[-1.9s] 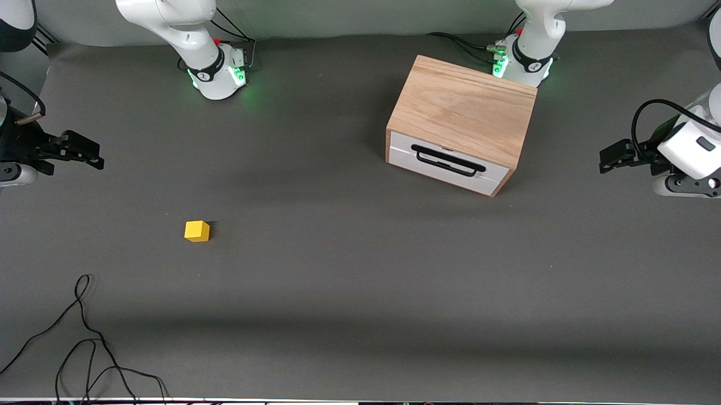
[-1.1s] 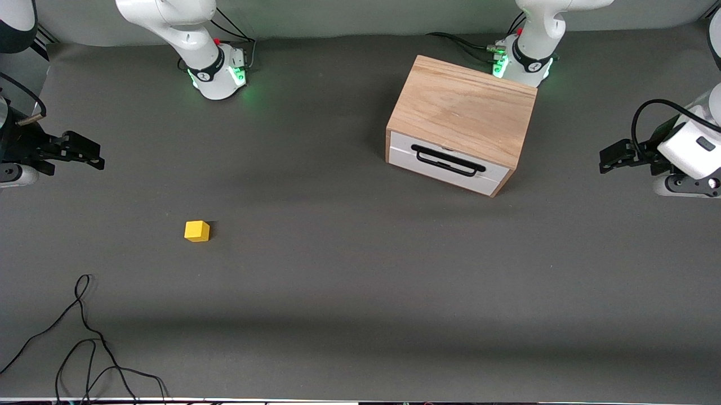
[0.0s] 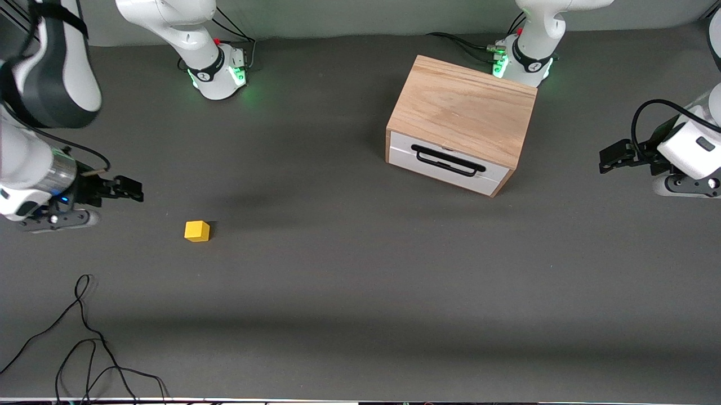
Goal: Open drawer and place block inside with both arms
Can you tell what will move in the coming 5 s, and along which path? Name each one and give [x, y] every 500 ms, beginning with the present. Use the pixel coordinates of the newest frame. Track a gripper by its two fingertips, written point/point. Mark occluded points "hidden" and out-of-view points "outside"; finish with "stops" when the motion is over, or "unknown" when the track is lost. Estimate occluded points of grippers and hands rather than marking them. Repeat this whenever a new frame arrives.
yellow block: [197, 231] [197, 231] [197, 231] [197, 231] [197, 231] [197, 231] [197, 231] [195, 232] [193, 235] [184, 236] [166, 242]
robot's left gripper: [603, 169]/[651, 170] [573, 168]/[620, 167] [481, 158]/[521, 143] [431, 168]/[457, 138] [429, 178]/[447, 144] [427, 190]/[444, 159] [431, 192]/[447, 163] stops
robot's right gripper: [103, 203]/[141, 198] [131, 213]/[165, 208] [145, 220]/[178, 216] [163, 233]/[193, 229] [172, 236]/[201, 233] [173, 237]/[202, 234] [179, 236]/[206, 232] [186, 237]/[203, 234] [184, 240]/[200, 239] [175, 242]/[192, 240] [156, 247]/[174, 245]

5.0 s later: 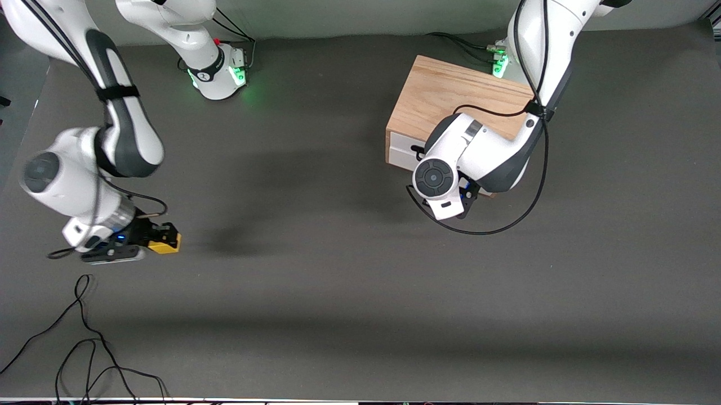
yellow block: [166, 242] [142, 230] [119, 217] [106, 210] [106, 210] [114, 210] [127, 210] [137, 211] [143, 211] [145, 211] [165, 210]
white-fronted wooden drawer with black handle: [456, 139] [454, 146] [452, 153] [449, 161] [445, 171] [442, 180] [440, 184] [440, 182] [441, 177] stops
robot's left gripper: [434, 195]/[447, 167] [432, 201]/[446, 173] [429, 213]/[442, 184] [424, 227]/[437, 198] [420, 237]/[434, 208] [416, 250]/[430, 221] [417, 254]/[431, 225] [417, 251]/[431, 222] [416, 241]/[430, 212] [424, 238]/[439, 206] [451, 227]/[472, 193]
robot's right gripper: [156, 247]/[174, 245] [101, 224]/[125, 221] [94, 217]/[118, 214] [94, 217]/[118, 214] [94, 217]/[118, 214] [99, 217]/[122, 213] [122, 216]/[146, 214] [132, 217]/[156, 215] [132, 218]/[156, 215] [132, 218]/[156, 215] [154, 217]/[178, 213]

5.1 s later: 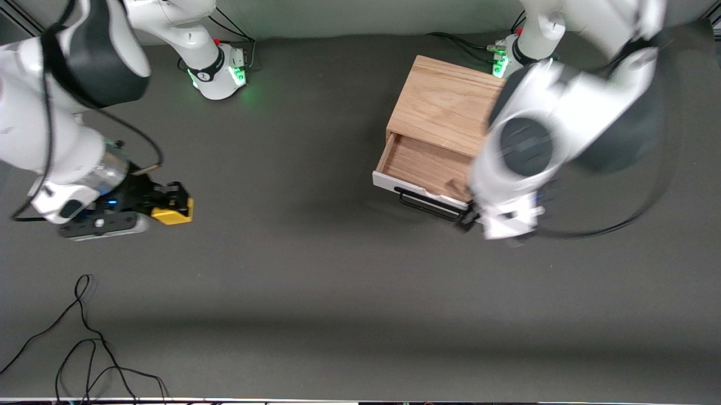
yellow block: [173, 209] [225, 209] [283, 199] [347, 193] [398, 179] [405, 163] [407, 169] stops
robot's left gripper: [466, 220]/[490, 185] [578, 177]/[621, 152] [633, 168]/[683, 157] [635, 169]/[688, 165] [635, 170]/[689, 169] [626, 172]/[679, 172] [632, 170]/[686, 171] [631, 169]/[685, 171] [626, 168]/[679, 172] stops
robot's right gripper: [164, 216]/[188, 213] [216, 214]/[239, 213] [272, 201]/[295, 204] [347, 202]/[368, 208] [390, 177]/[410, 182] [393, 162]/[412, 168] [394, 167]/[412, 172] [397, 171]/[414, 177] [392, 169]/[422, 179] [373, 159]/[409, 169] [225, 146]/[270, 152]

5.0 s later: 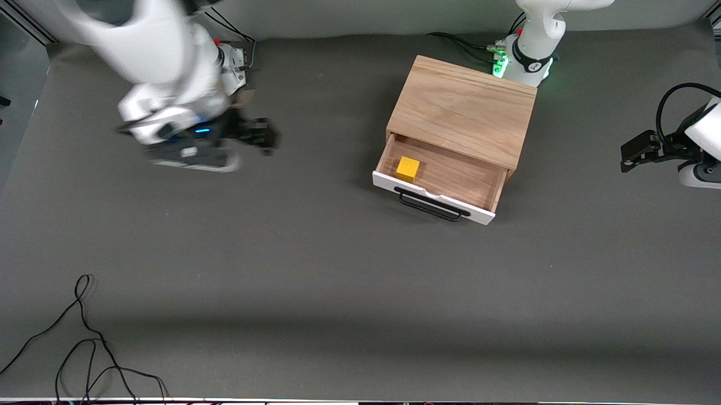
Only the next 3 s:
robot's right gripper: [225, 146]/[270, 152] [97, 177]/[143, 178] [64, 184]/[110, 187] [53, 189]/[93, 192] [35, 177]/[75, 180] [27, 158]/[69, 161] [32, 159]/[74, 162]

